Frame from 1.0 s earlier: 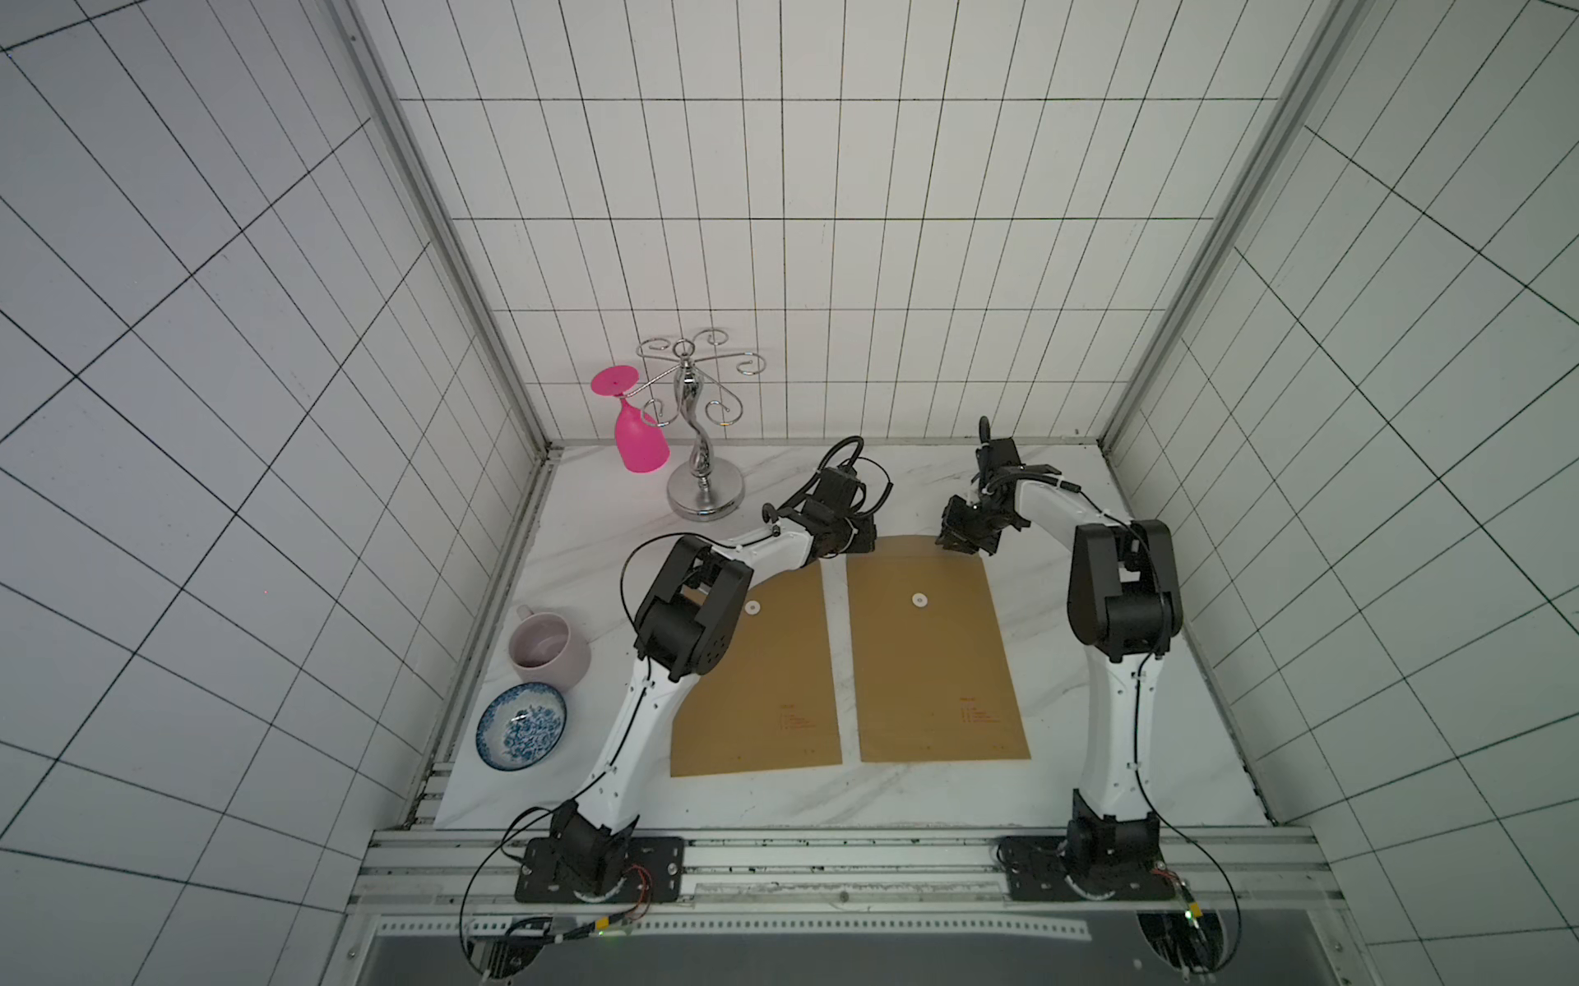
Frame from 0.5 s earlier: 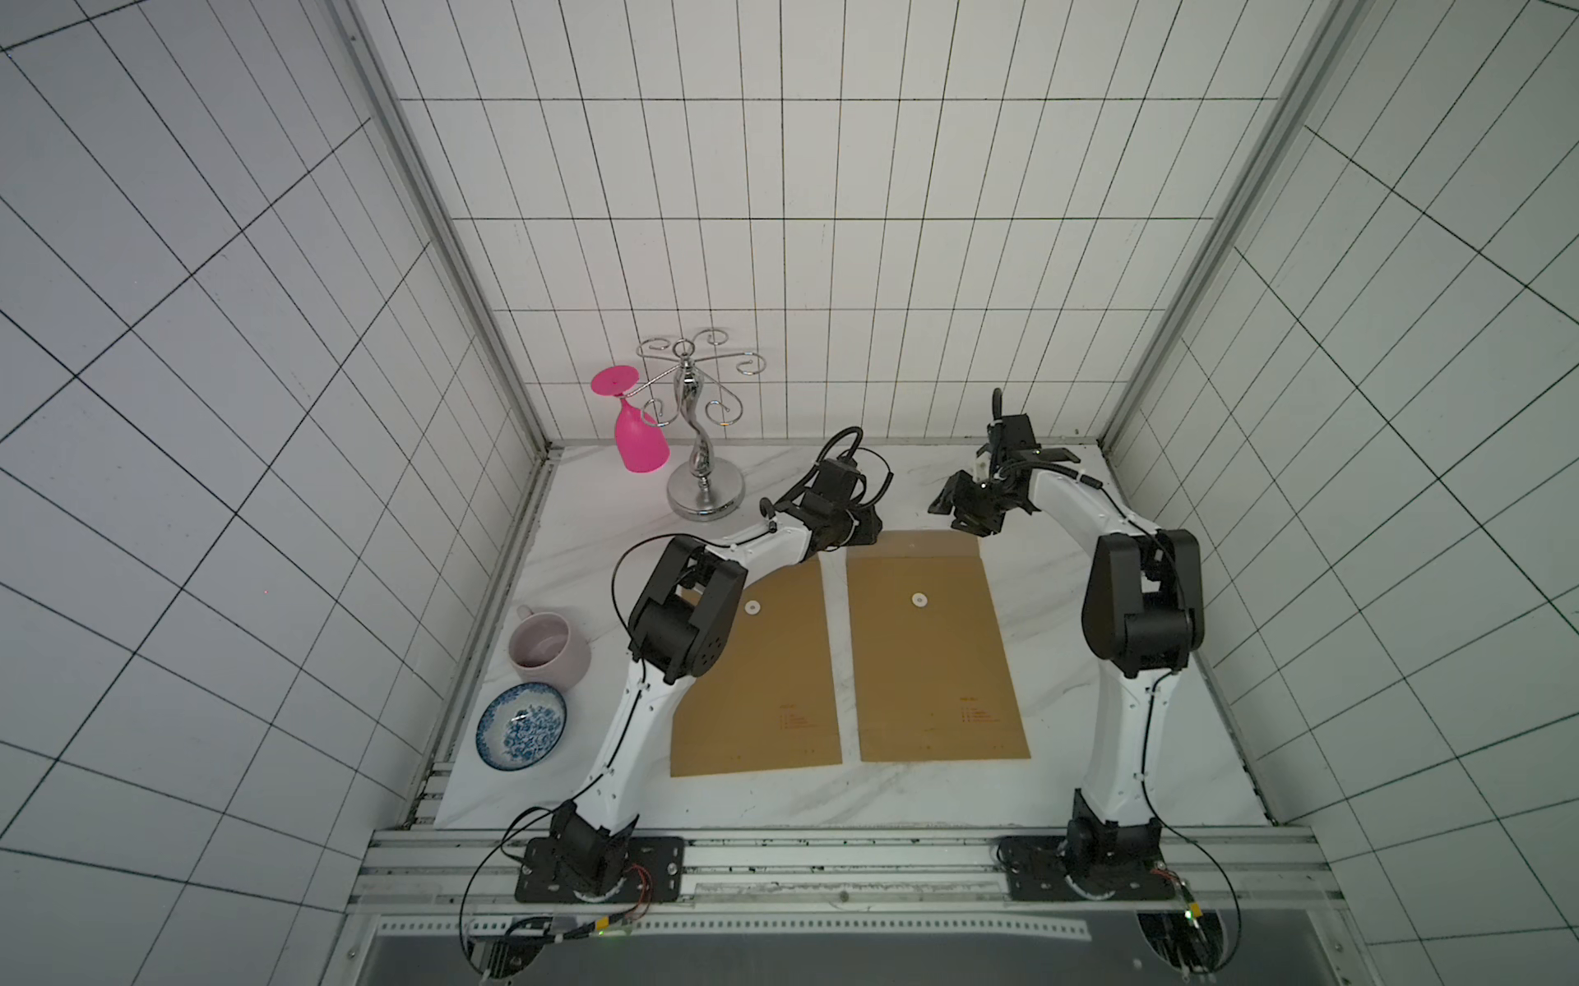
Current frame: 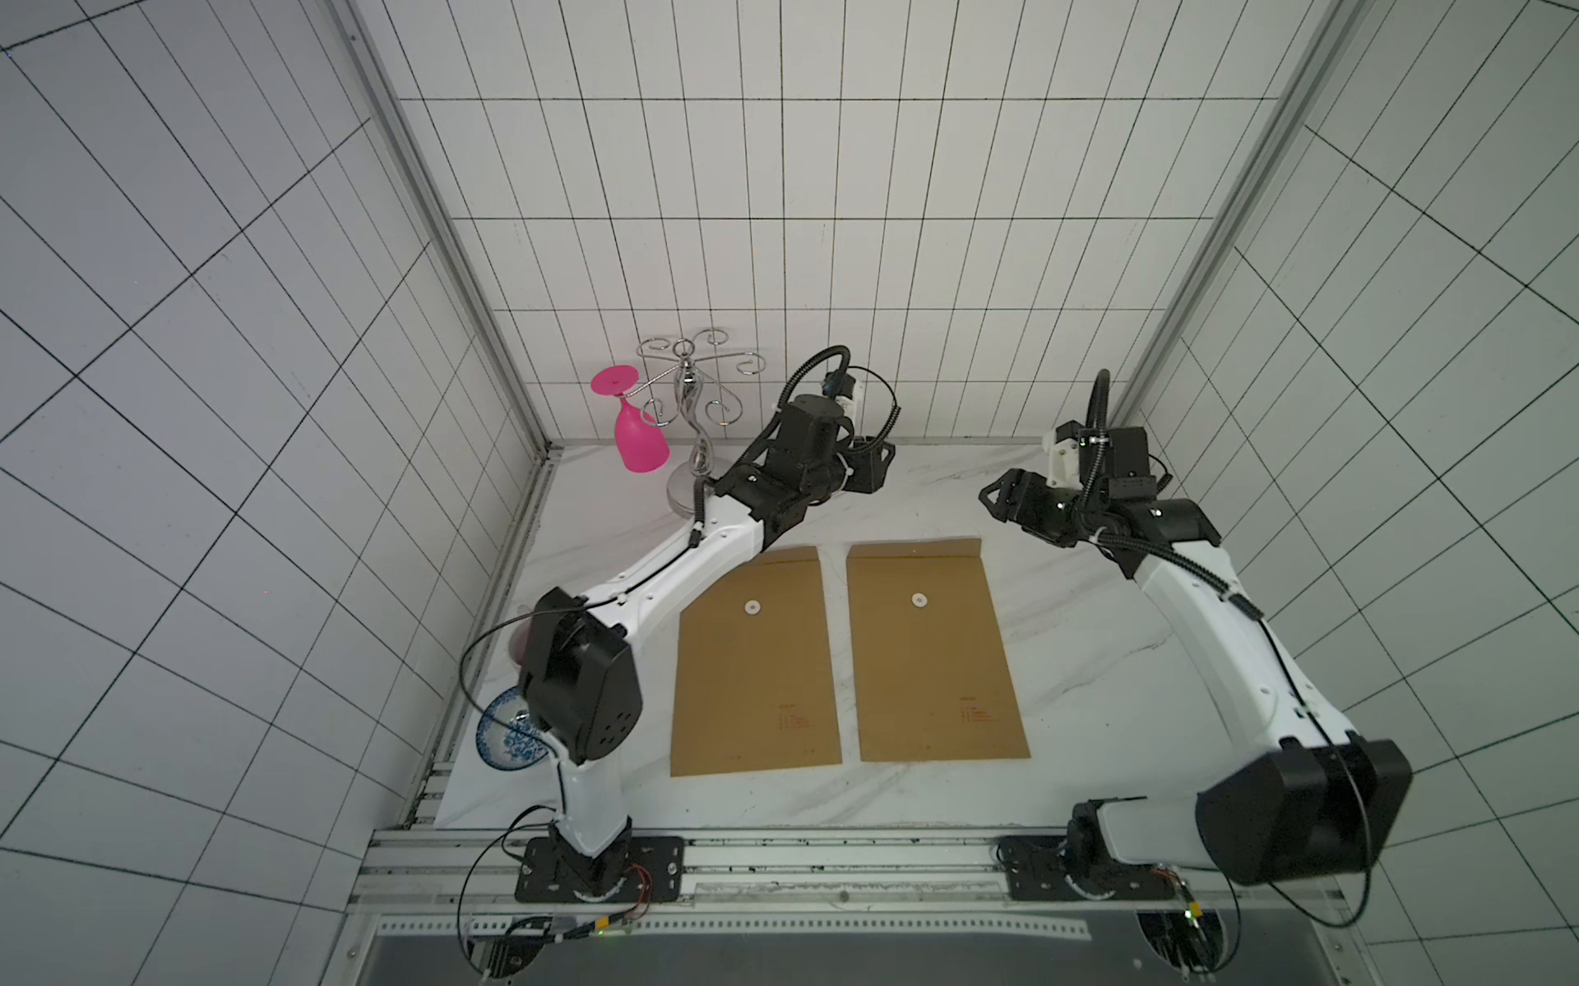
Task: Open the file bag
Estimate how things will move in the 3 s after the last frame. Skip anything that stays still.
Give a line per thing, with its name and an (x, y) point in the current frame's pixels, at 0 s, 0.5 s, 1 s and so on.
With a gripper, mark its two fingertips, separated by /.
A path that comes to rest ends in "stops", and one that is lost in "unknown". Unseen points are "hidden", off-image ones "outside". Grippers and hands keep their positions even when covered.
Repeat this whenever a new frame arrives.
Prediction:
robot's left gripper: (865, 449)/(893, 451) (593, 548)/(660, 532) (584, 582)/(644, 565) (596, 567)/(656, 554) stops
robot's right gripper: (982, 495)/(1017, 511) (1067, 595)/(1114, 619) (1055, 592)/(1116, 616) (1019, 572)/(1078, 583) stops

